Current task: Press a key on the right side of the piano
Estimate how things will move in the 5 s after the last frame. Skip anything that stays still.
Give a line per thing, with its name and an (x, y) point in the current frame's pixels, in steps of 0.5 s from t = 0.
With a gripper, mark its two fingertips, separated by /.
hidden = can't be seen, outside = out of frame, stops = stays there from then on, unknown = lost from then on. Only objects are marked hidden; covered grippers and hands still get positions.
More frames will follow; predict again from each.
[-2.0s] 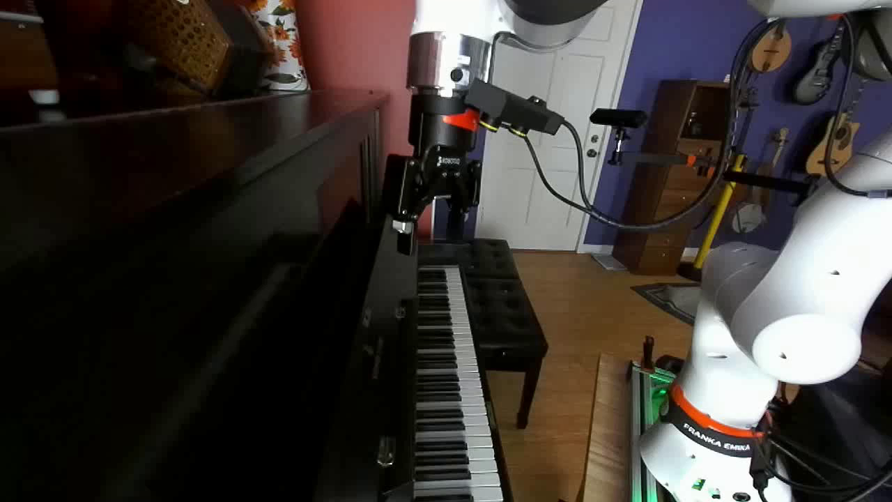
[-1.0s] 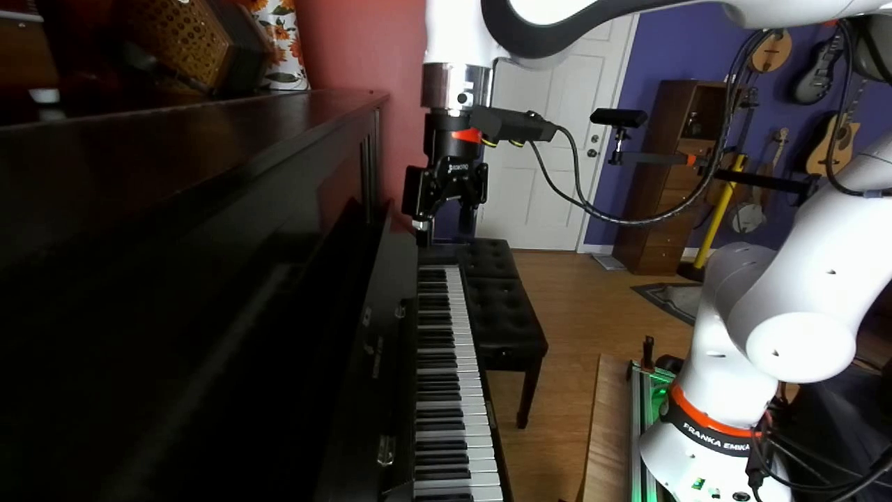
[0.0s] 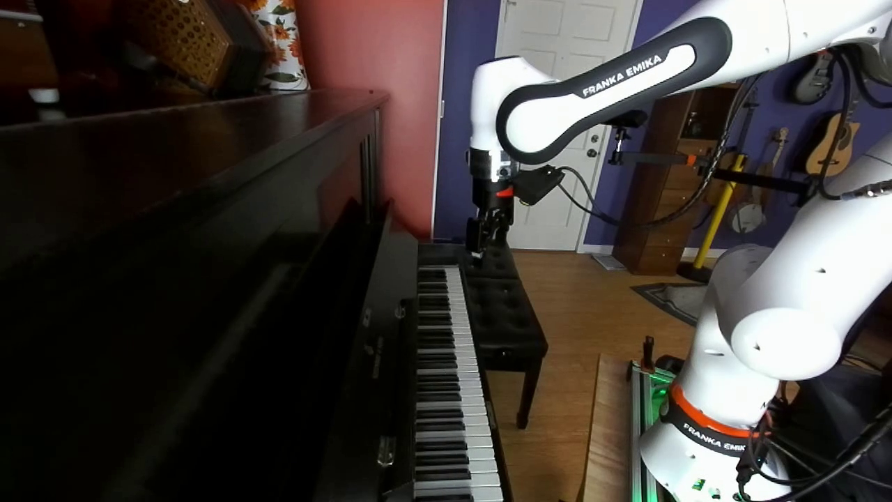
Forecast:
gripper: (500, 249)/(481, 267) (499, 249)/(481, 268) (509, 260)/(502, 280) (508, 268)/(506, 286) (505, 264)/(502, 282) (499, 257)/(494, 275) (481, 259)/(477, 274) (471, 259)/(468, 275) (471, 262)/(468, 277) (469, 276)/(467, 283) (465, 279)/(465, 279)

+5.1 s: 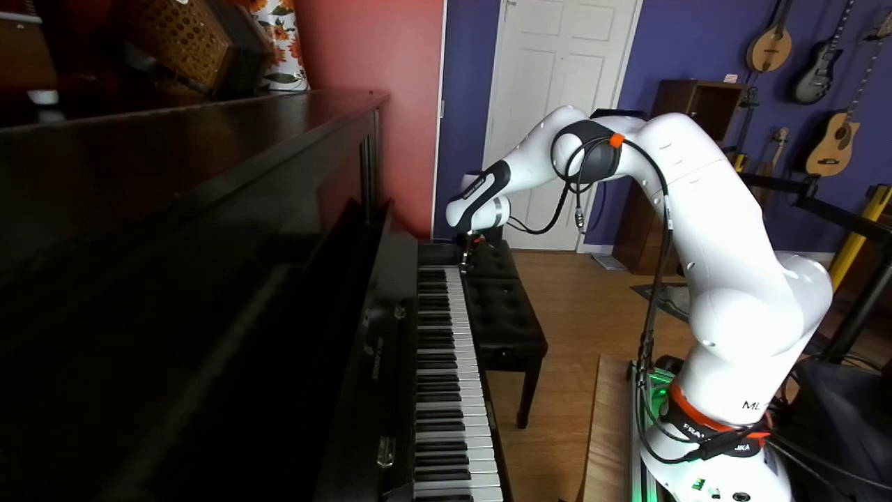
gripper: (464, 279)/(464, 279) (460, 280)/(460, 280) (457, 283)/(457, 283) (456, 285)/(456, 285) (457, 287)/(457, 287) (458, 287)/(458, 287) (459, 277)/(459, 278) (457, 266)/(457, 272) (461, 254)/(460, 271) (472, 242)/(468, 259) (481, 229)/(474, 245)

